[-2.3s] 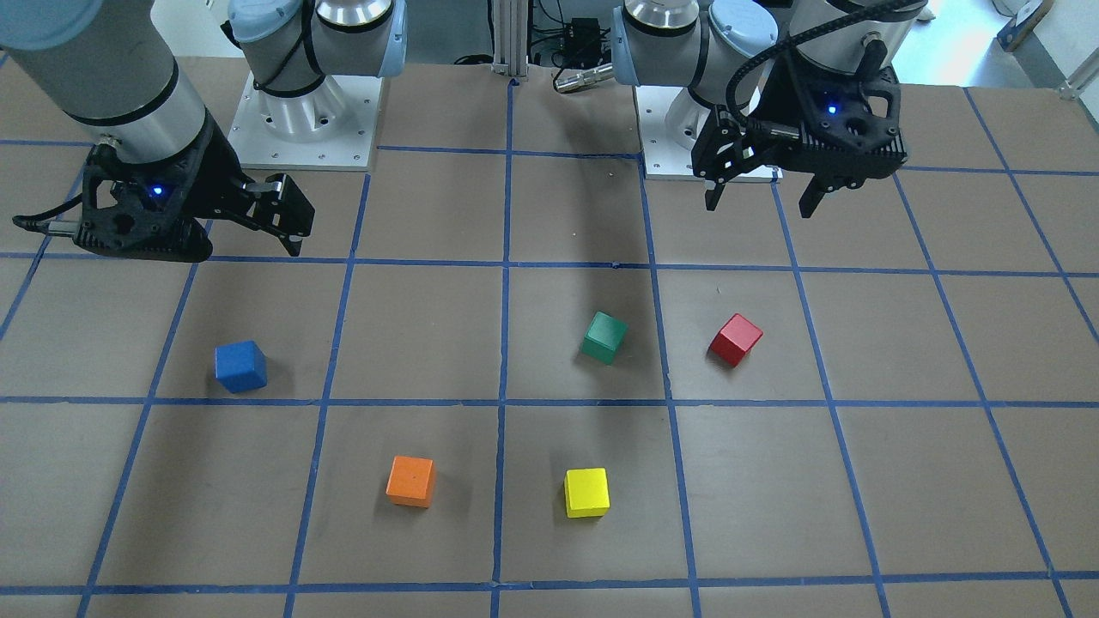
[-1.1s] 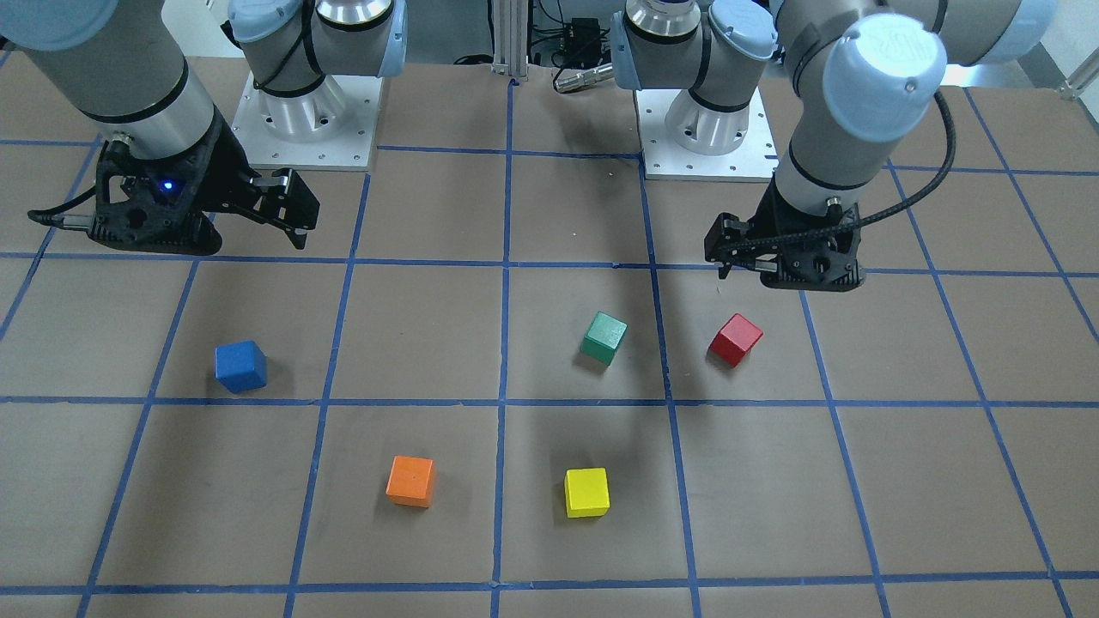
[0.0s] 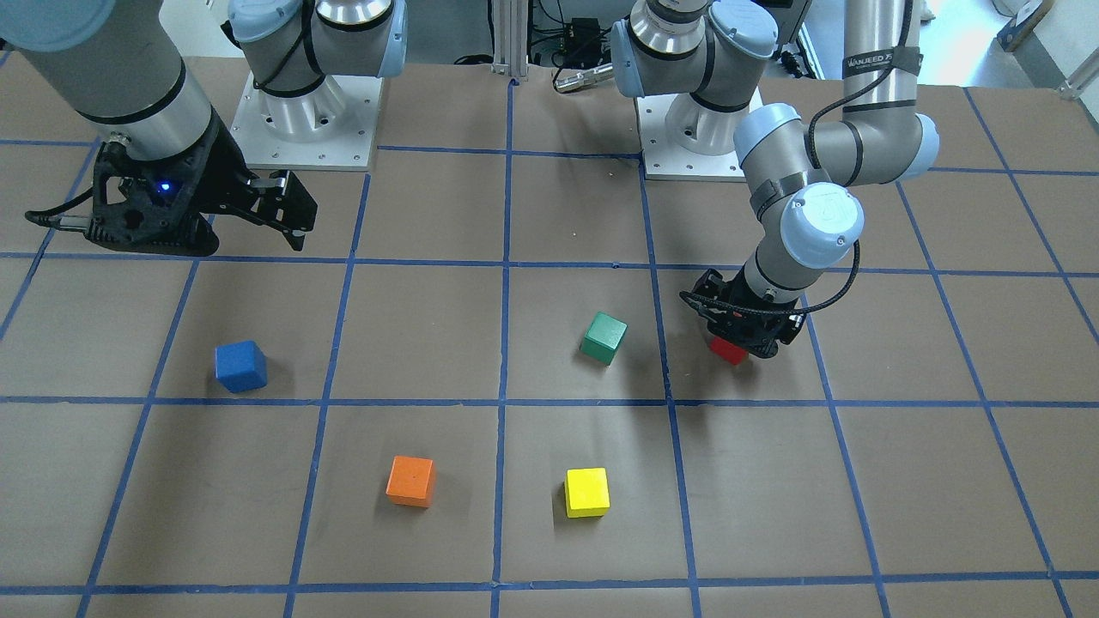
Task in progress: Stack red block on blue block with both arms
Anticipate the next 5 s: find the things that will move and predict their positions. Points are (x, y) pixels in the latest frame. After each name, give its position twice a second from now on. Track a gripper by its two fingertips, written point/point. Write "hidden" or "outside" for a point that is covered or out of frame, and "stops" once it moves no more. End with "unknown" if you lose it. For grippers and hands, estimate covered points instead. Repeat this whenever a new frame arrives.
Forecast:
red block: (735, 338) (742, 356) (706, 372) (590, 387) (524, 392) (506, 396) (505, 401) stops
robot's left gripper: (758, 338)/(706, 313) (757, 359)/(724, 344) (743, 388)/(706, 376) (612, 405)/(572, 399) (542, 391)/(505, 390) (525, 404)/(488, 403) (574, 416)/(505, 410) (680, 377)/(604, 365) (777, 281)/(694, 265) (784, 250)/(697, 234) (782, 243)/(696, 227)
robot's right gripper: (298, 243)/(213, 238) (296, 243)/(211, 237) (296, 242)/(211, 237) (297, 242)/(212, 237) (296, 242)/(211, 237) (295, 242)/(211, 237) (294, 244)/(209, 238) (294, 254)/(211, 247) (306, 338)/(223, 334) (391, 397)/(312, 397) (474, 408)/(401, 408)

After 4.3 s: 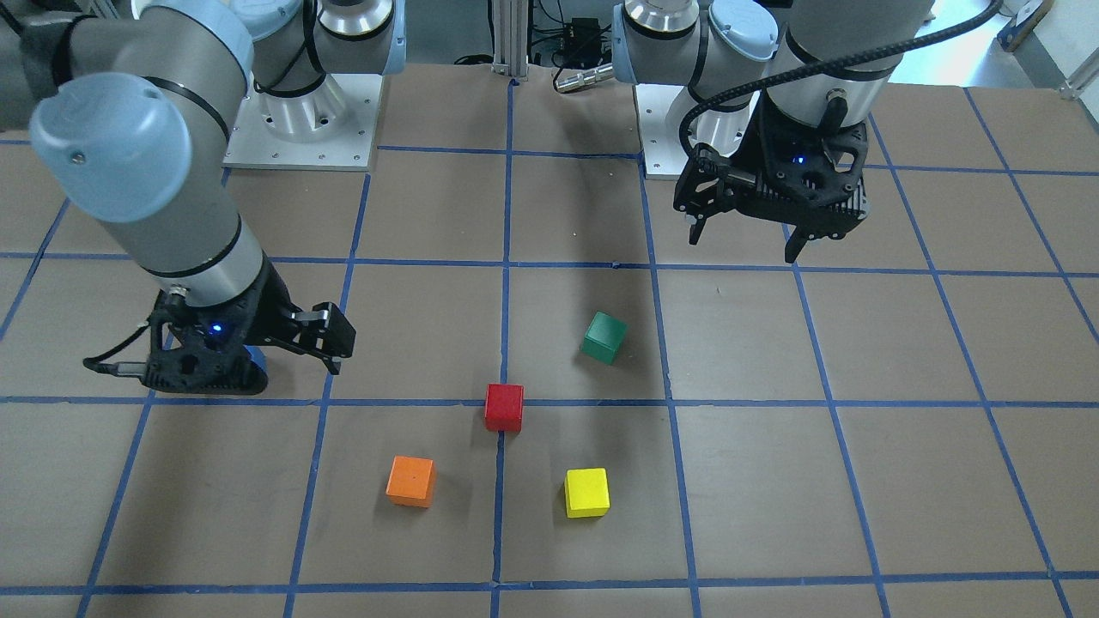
red block: (503, 407) (503, 407) (503, 407) (503, 407) (503, 407) (503, 410) (503, 412) (477, 408) (410, 394) (320, 376) (229, 357)
robot's right gripper: (344, 371)/(262, 370) (431, 411)/(355, 408) (514, 410)/(444, 412) (524, 406)/(459, 406) (525, 406)/(463, 406) (532, 408)/(473, 408) (522, 413)/(486, 412) (486, 408)/(447, 405) (363, 384)/(322, 378) (277, 355)/(233, 353) (239, 350)/(197, 355)

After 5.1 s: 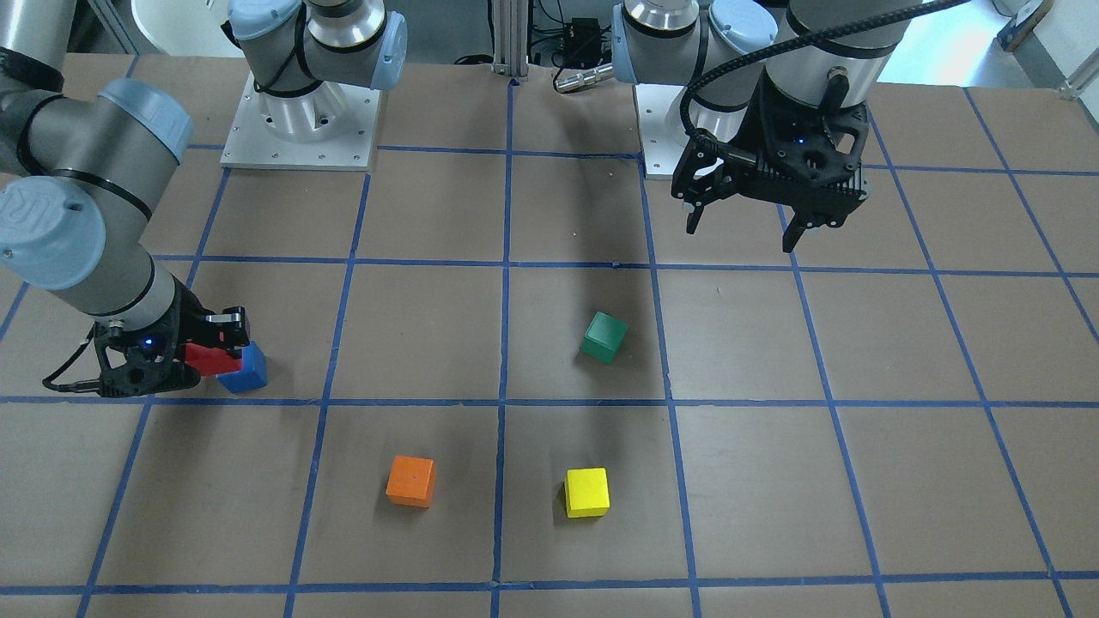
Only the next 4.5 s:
robot's right gripper: (238, 352)/(196, 358) (240, 357)/(198, 365) (245, 354)/(204, 362) (246, 352)/(206, 360) (249, 352)/(202, 360) (247, 352)/(183, 361) (229, 313)/(148, 320) (258, 268)/(167, 272) (300, 258)/(212, 258) (321, 253)/(233, 255)

